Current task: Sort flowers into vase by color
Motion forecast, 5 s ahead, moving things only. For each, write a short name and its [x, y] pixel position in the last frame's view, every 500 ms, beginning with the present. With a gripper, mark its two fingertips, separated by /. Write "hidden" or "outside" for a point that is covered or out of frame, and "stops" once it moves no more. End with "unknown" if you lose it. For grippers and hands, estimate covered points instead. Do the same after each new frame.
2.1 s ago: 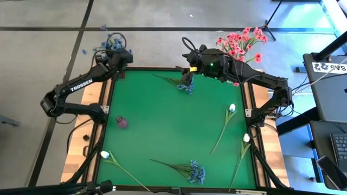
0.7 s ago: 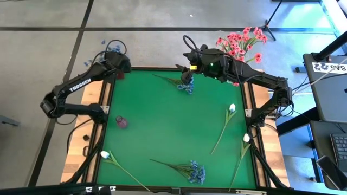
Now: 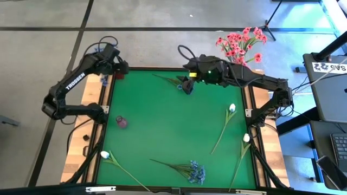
robot's left gripper: [113, 71]/[118, 71] [112, 69]/[117, 69] [115, 70]/[120, 70] [116, 68]/[121, 67] [124, 60]/[129, 59] [141, 50]/[145, 51] [164, 68]/[167, 72] [172, 78]/[173, 81] [173, 70]/[174, 74] [171, 74]/[172, 79] [168, 81]/[169, 85]
robot's right gripper: [177, 76]/[183, 67] [177, 81]/[184, 71] [178, 81]/[184, 71] [178, 81]/[184, 71] [178, 81]/[184, 71] [181, 79]/[188, 70] [184, 73]/[192, 65] [203, 71]/[211, 63] [207, 66]/[216, 57] [207, 66]/[215, 58] [207, 68]/[215, 61]

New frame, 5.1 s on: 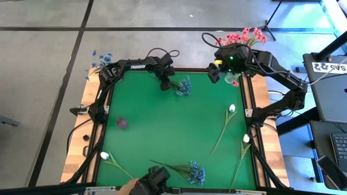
blue flower bunch: [176, 85] [176, 64] [156, 25] [143, 27] [130, 30] [117, 33] [127, 24] [149, 28] [160, 41] [165, 57] [170, 58]
robot's left gripper: [168, 83]/[168, 86] [169, 73]/[169, 73] [151, 38]/[151, 38] [142, 58]/[143, 58] [126, 53]/[126, 53] [117, 45]/[117, 44] [124, 35]/[124, 35] [158, 41]/[159, 41] [169, 57]/[169, 58] [175, 73]/[174, 74] [177, 76]/[175, 80]
robot's right gripper: [207, 68]/[215, 61] [207, 68]/[214, 58] [202, 65]/[207, 53] [199, 82]/[200, 71] [195, 83]/[197, 71] [193, 57]/[199, 44] [195, 51]/[200, 39] [184, 63]/[187, 53] [169, 77]/[171, 70] [174, 84]/[174, 84] [180, 91]/[180, 90]

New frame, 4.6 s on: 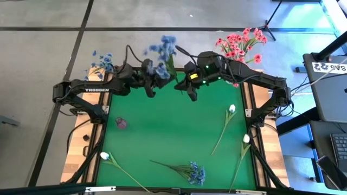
blue flower bunch: [166, 61] [171, 57] [169, 58] [165, 62] [159, 56] [138, 48] [120, 45] [117, 47] [116, 50] [119, 53] [121, 55]
robot's left gripper: [176, 76]/[175, 78] [177, 75]/[175, 80] [179, 76]/[179, 80] [178, 74]/[177, 78] [177, 73]/[177, 73] [126, 49]/[126, 49] [117, 49]/[117, 49] [114, 55]/[114, 55] [117, 61]/[120, 61] [120, 64]/[126, 64] [120, 65]/[126, 64]
robot's right gripper: [175, 86]/[175, 86] [180, 91]/[180, 91] [180, 90]/[180, 90] [179, 92]/[179, 91] [179, 90]/[180, 88] [189, 74]/[192, 66] [188, 71]/[192, 63] [189, 69]/[194, 61] stops

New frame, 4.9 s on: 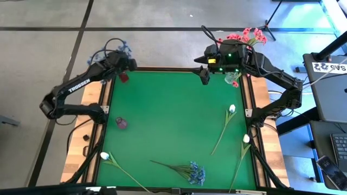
robot's left gripper: [121, 65]/[127, 64] [123, 67]/[128, 66] [122, 66]/[127, 66] [123, 69]/[128, 69] [122, 60]/[128, 60] [118, 49]/[125, 49] [124, 53]/[130, 53] [123, 48]/[129, 48] [127, 51]/[132, 50] [125, 48]/[129, 50] [124, 42]/[127, 44]
robot's right gripper: [190, 69]/[195, 61] [190, 69]/[195, 61] [190, 69]/[195, 61] [190, 70]/[195, 62] [191, 71]/[196, 63] [192, 73]/[197, 65] [192, 73]/[197, 65] [191, 72]/[196, 64] [189, 75]/[193, 67] stops

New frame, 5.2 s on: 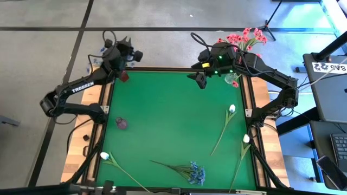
blue flower bunch: [185, 171] [185, 171] [185, 171] [185, 171] [185, 171] [185, 171] [185, 171] [185, 170] [186, 169] [177, 131] [160, 78]
robot's left gripper: [128, 37]/[130, 39] [147, 47]/[149, 48] [166, 86]/[167, 90] [163, 118]/[162, 122] [168, 143]/[167, 147] [174, 164]/[174, 169] [173, 168]/[173, 174] [178, 163]/[177, 169] [180, 166]/[180, 170] [180, 145]/[180, 145] [145, 81]/[145, 81]
robot's right gripper: [187, 76]/[192, 68] [187, 76]/[192, 68] [186, 83]/[189, 73] [194, 113]/[196, 102] [211, 150]/[214, 137] [215, 168]/[219, 156] [205, 166]/[211, 155] [203, 165]/[209, 155] [203, 164]/[210, 155] [202, 153]/[208, 144] [195, 135]/[202, 127]

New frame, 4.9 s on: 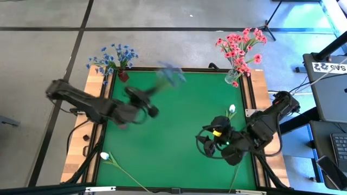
blue flower bunch: [164, 81] [148, 65] [136, 49] [144, 49] [157, 53] [155, 52] [153, 59] [152, 65] [150, 69] [134, 63] [118, 57]
robot's left gripper: [154, 89]/[154, 89] [144, 76]/[144, 76] [131, 58]/[131, 58] [145, 59]/[145, 59] [154, 66]/[153, 68] [155, 73]/[154, 77] [159, 78]/[159, 82] [163, 81]/[163, 86] [161, 81]/[161, 81] [143, 57]/[144, 57] [121, 62]/[122, 62]
robot's right gripper: [196, 137]/[203, 129] [176, 115]/[182, 105] [153, 81]/[153, 72] [146, 83]/[147, 78] [150, 85]/[150, 85] [161, 89]/[161, 89] [164, 93]/[164, 93] [163, 98]/[164, 98] [163, 98]/[164, 97] [172, 91]/[174, 84] [192, 78]/[196, 70]

